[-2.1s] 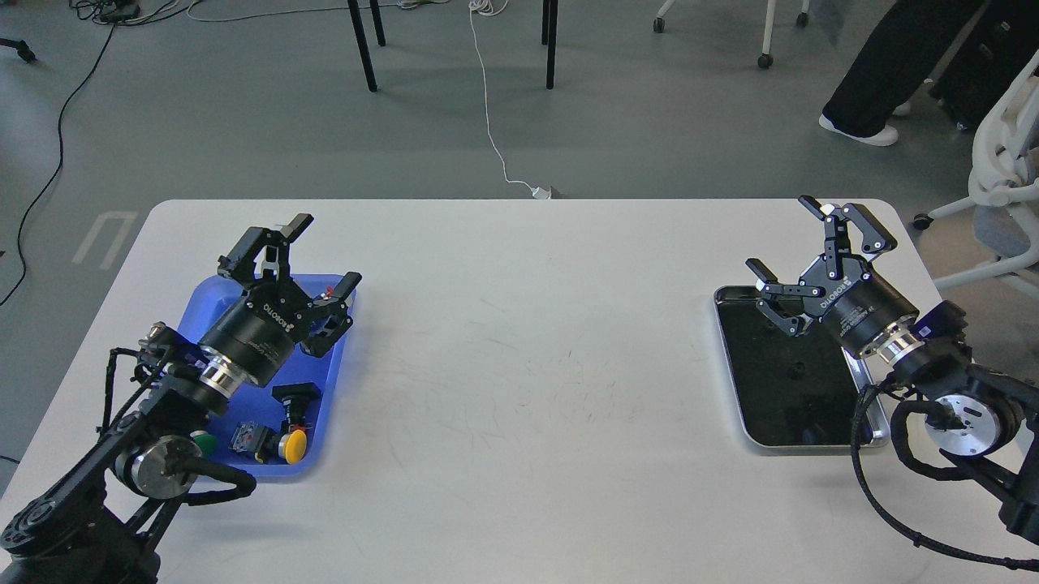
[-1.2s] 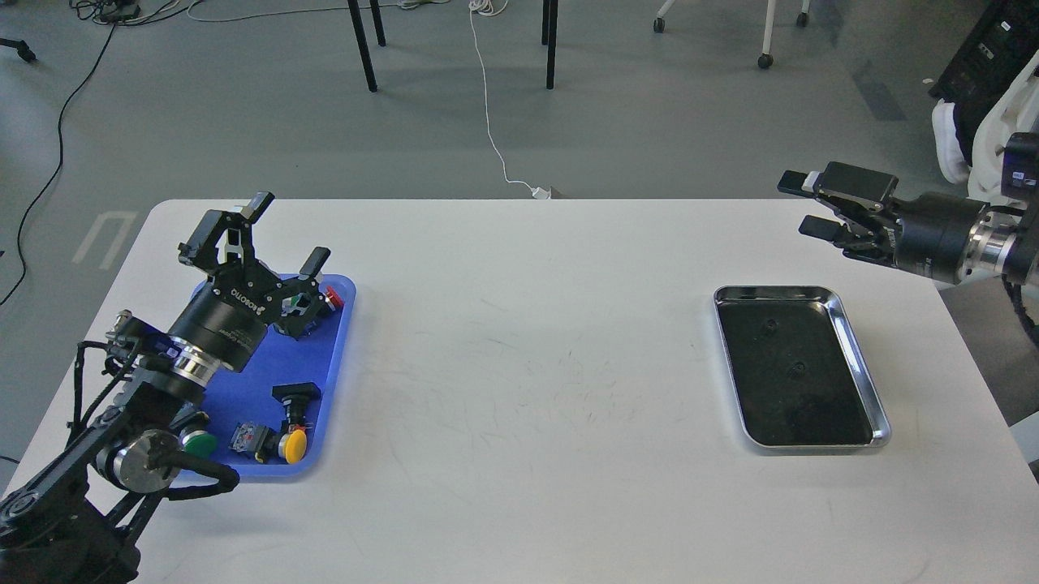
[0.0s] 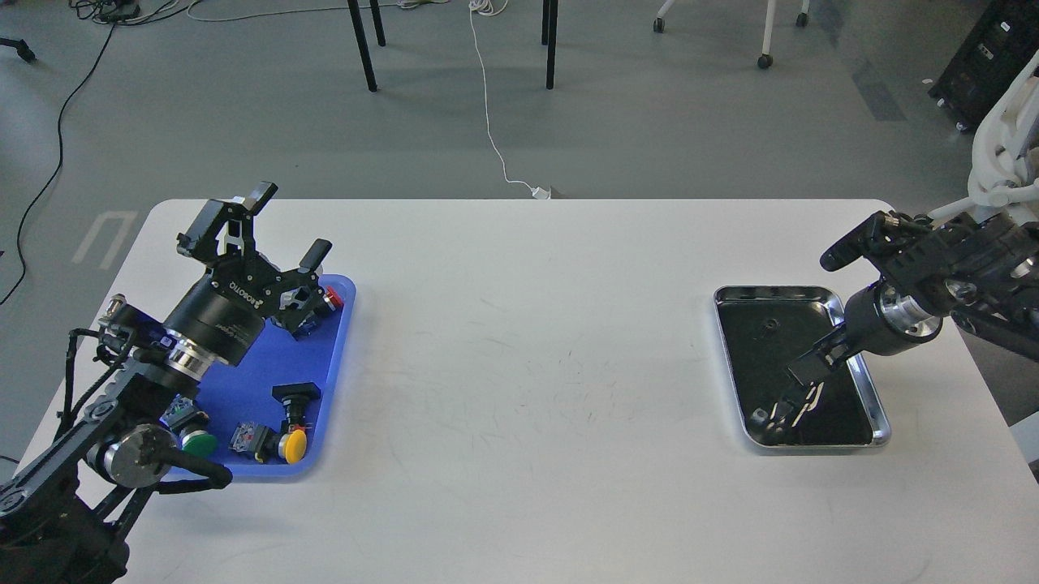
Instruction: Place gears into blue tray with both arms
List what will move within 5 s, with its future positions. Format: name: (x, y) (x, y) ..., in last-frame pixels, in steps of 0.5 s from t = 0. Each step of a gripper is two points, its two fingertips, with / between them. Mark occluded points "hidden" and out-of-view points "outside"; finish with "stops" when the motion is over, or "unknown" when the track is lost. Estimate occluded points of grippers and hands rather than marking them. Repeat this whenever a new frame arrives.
small black gear: hidden (797, 368) (797, 368) (788, 353) (776, 332) (708, 314) (572, 357) (529, 376) (544, 386) hidden (544, 381)
robot's right gripper: (793, 369)/(828, 341) (800, 386)/(831, 361) (789, 377)/(812, 357) (789, 374)/(797, 368) (787, 369)/(793, 363) (702, 311)/(708, 305) (553, 360)/(559, 353) (527, 383)/(533, 378) (539, 392)/(548, 384) (520, 392)/(550, 368) (497, 314)/(542, 307)

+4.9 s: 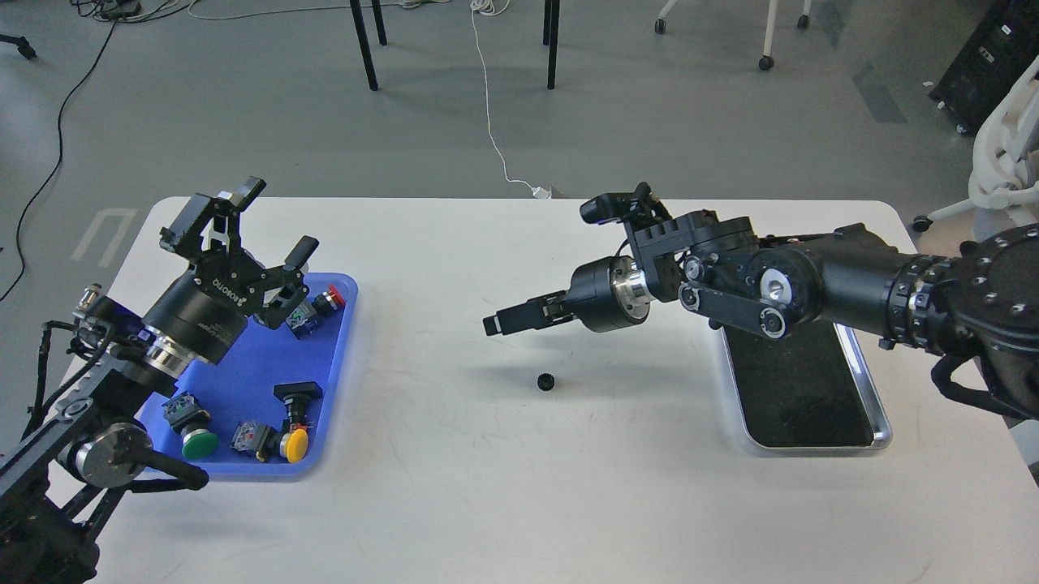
small black gear: (544, 381) (544, 381) (544, 381) hidden (544, 381) (544, 381) (523, 372) (410, 321) (299, 337) (232, 352) (229, 362)
robot's left gripper: (258, 185)/(310, 239) (303, 174)/(340, 226) (527, 275)/(498, 278) (562, 384)/(534, 332) (561, 401)/(537, 353) (553, 394)/(543, 374) (552, 386)/(550, 381) (433, 313)/(430, 306) (272, 347)/(267, 340) (238, 351)/(230, 341) (241, 373)/(208, 336)
robot's right gripper: (487, 336)/(533, 323) (648, 165)/(647, 222) (792, 182)/(749, 239) (848, 215)/(802, 272) (860, 216)/(814, 274) (859, 218)/(813, 276) (858, 217)/(812, 275) (850, 220)/(805, 278) (840, 223)/(796, 280) stops

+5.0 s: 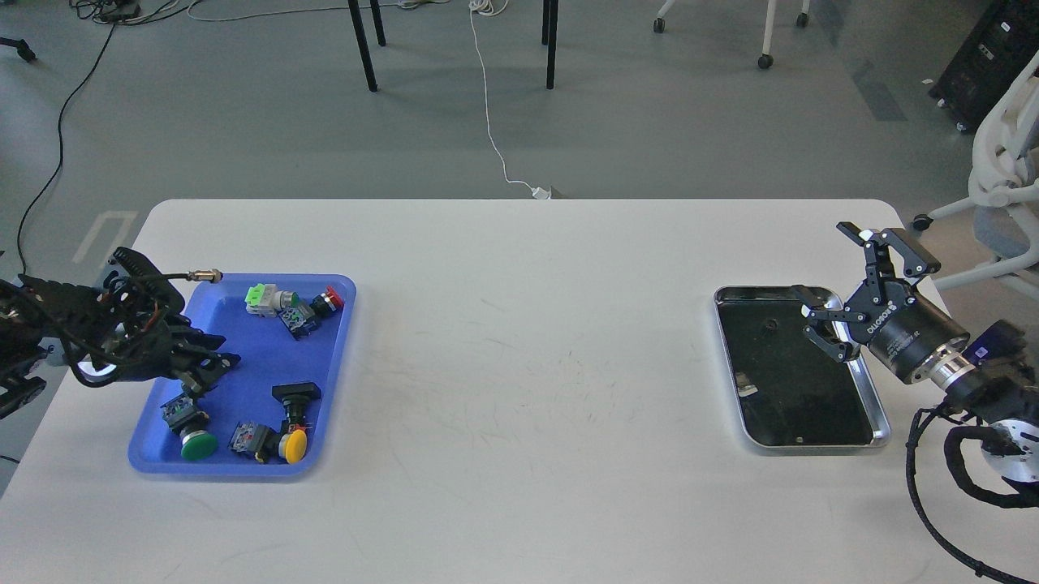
robot's left gripper: (241, 371)/(209, 337) (295, 288)/(249, 266) (347, 142)/(364, 196) (296, 196)/(341, 248) stops
robot's right gripper: (840, 226)/(796, 283) (845, 226)/(801, 284) (840, 230)/(797, 287) (799, 250)/(782, 307) (774, 258)/(821, 265) (739, 308)/(791, 291) (750, 325)/(796, 307) (765, 338)/(800, 324) (769, 336)/(803, 322) (765, 330)/(798, 317) (746, 336)/(775, 324)

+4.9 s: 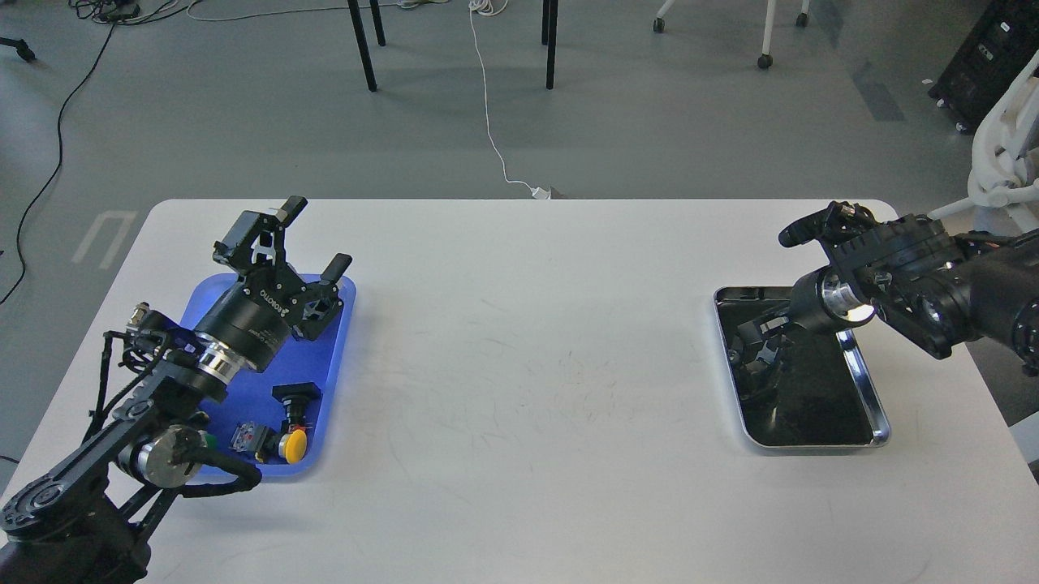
small black gear: (752, 329) (753, 327) (743, 294) (631, 298) (569, 331) (555, 350) (547, 366) (539, 381) stops
robot's left gripper: (299, 203)/(343, 255) (299, 203)/(344, 255) (299, 202)/(343, 255) (300, 200)/(344, 252) (290, 203)/(335, 256) (290, 206)/(334, 258) (290, 209)/(334, 261) (289, 210)/(334, 262) (283, 207)/(328, 259) (263, 189)/(314, 239) (438, 218)/(438, 254)
robot's right gripper: (745, 336)/(777, 322) (754, 334)/(766, 329) (752, 306)/(763, 301) (645, 287)/(654, 280) (561, 335)/(571, 328) (547, 363)/(556, 356) (538, 370)/(548, 362) (532, 384)/(548, 369) (516, 371)/(555, 338) (561, 189)/(583, 230) (798, 185)/(752, 241)

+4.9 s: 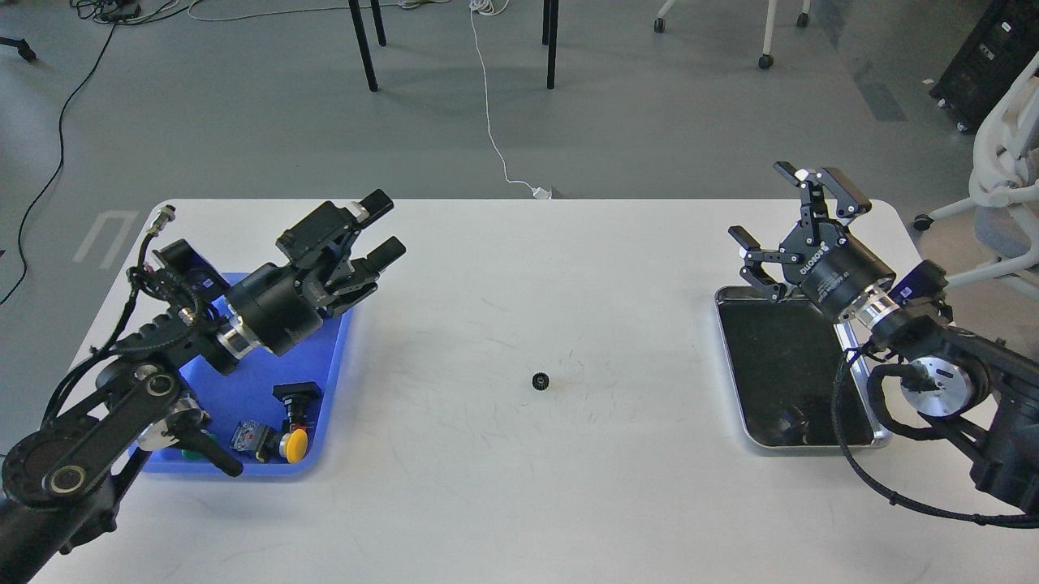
small black gear: (539, 381) hidden (539, 381) (539, 381) (542, 382) (483, 345) (325, 309) (218, 331) stops
robot's left gripper: (385, 199)/(400, 243) (562, 367)/(530, 323) (564, 383)/(540, 337) (553, 395)/(535, 360) (544, 390)/(541, 384) (530, 343)/(527, 336) (306, 288)/(300, 282) (216, 331)/(209, 327) (228, 331)/(219, 327) (241, 337)/(202, 317) (260, 244)/(211, 234)
robot's right gripper: (777, 167)/(733, 225) (843, 241)/(794, 293) (856, 234)/(806, 287) (857, 231)/(806, 285) (856, 233)/(806, 286) (856, 230)/(806, 283) (846, 232)/(798, 286) stops

